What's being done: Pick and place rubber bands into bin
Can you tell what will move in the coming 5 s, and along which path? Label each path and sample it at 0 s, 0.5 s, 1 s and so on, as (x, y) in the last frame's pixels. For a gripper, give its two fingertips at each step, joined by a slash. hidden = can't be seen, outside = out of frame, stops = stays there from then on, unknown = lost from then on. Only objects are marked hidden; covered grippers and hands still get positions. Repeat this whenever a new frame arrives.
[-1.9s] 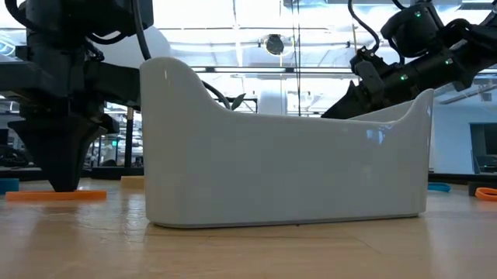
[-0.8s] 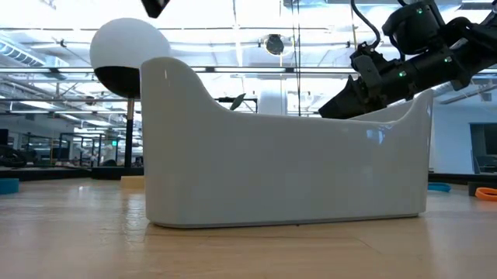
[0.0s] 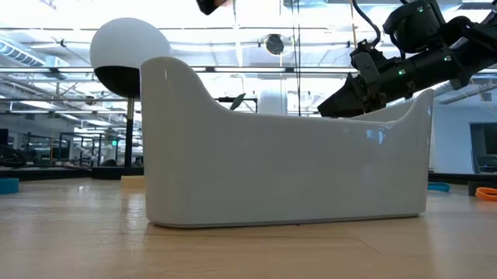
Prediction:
orange rubber band: (225, 1) (259, 62) hidden hidden hidden hidden hidden hidden hidden hidden hidden
robot's left gripper: outside (261, 65)/(261, 65) (260, 129)/(260, 128) (261, 130)/(261, 130) (261, 130)/(261, 130) (261, 131)/(261, 129) (245, 62)/(245, 56) outside (155, 13)/(152, 1) (76, 36)/(77, 26) outside/(2, 107)
robot's right gripper: (318, 107)/(321, 112) (322, 116)/(324, 120) (323, 119)/(326, 123) stops

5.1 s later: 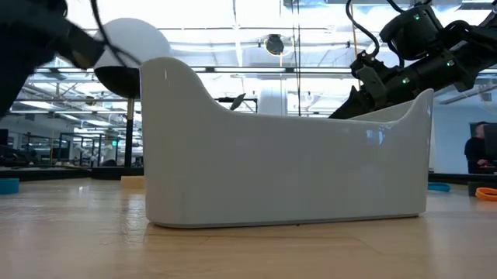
wide blue rubber band: (6, 186) (6, 186) (6, 186) (6, 186) (6, 186) (9, 186) (16, 175) (80, 101) (171, 3) hidden hidden
robot's left gripper: outside outside outside outside outside outside outside (122, 57)/(122, 56) outside outside outside

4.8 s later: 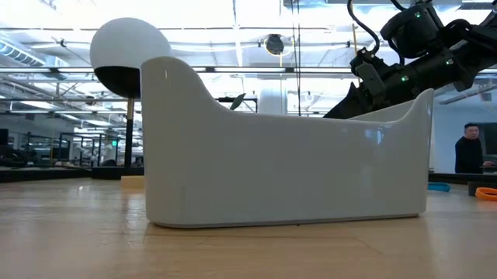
wide blue rubber band: hidden (266, 9) (297, 60) (307, 107) (312, 119) hidden hidden hidden hidden hidden hidden
robot's left gripper: outside outside (301, 26)/(301, 25) (284, 118)/(284, 118) (282, 127)/(283, 125) (283, 127)/(284, 124) (279, 49)/(280, 49) outside outside (158, 98)/(156, 97) (157, 116)/(156, 116)
robot's right gripper: (323, 118)/(325, 122) (323, 119)/(325, 122) (326, 124)/(328, 127) (327, 127)/(330, 130) stops

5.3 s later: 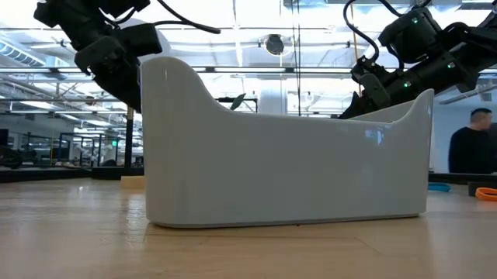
tan rubber band: (141, 182) (141, 182) (141, 182) (141, 182) (141, 182) (141, 182) (143, 182) (170, 106) (196, 29) (199, 12) (195, 2)
robot's left gripper: (158, 116)/(156, 116) (158, 117)/(156, 114) (160, 127)/(154, 125) (159, 167)/(148, 170) (153, 186)/(142, 190) (158, 185)/(154, 186) (162, 183)/(162, 183) (173, 118)/(173, 117) outside outside outside

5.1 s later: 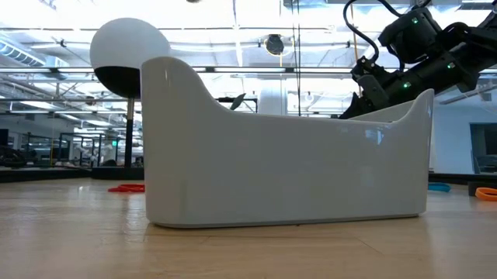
tan rubber band: (194, 0) (260, 35) (283, 93) (270, 111) hidden hidden hidden hidden hidden hidden hidden
robot's left gripper: outside outside (271, 79)/(271, 79) (270, 114)/(270, 113) (268, 116)/(268, 112) outside outside outside outside (160, 31)/(153, 22) (155, 107)/(146, 103)
robot's right gripper: (328, 129)/(331, 131) (334, 139)/(337, 140) (356, 162)/(360, 165) (350, 151)/(353, 154) (350, 151)/(353, 154) (350, 150)/(353, 154) (349, 149)/(352, 153) (348, 147)/(351, 152) (346, 144)/(349, 148) stops

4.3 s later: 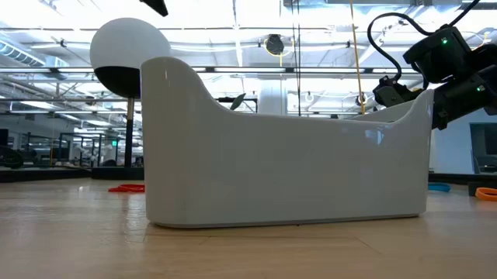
thin red rubber band: (131, 188) (131, 188) (131, 188) (131, 188) (131, 188) (136, 178) (140, 169) (182, 59) hidden hidden (274, 51)
robot's left gripper: (166, 14)/(161, 6) (150, 78)/(141, 75) (158, 135)/(148, 134) (151, 174)/(142, 177) (144, 190)/(137, 193) (149, 189)/(148, 190) (162, 154)/(162, 154) outside outside outside (269, 11)/(269, 11)

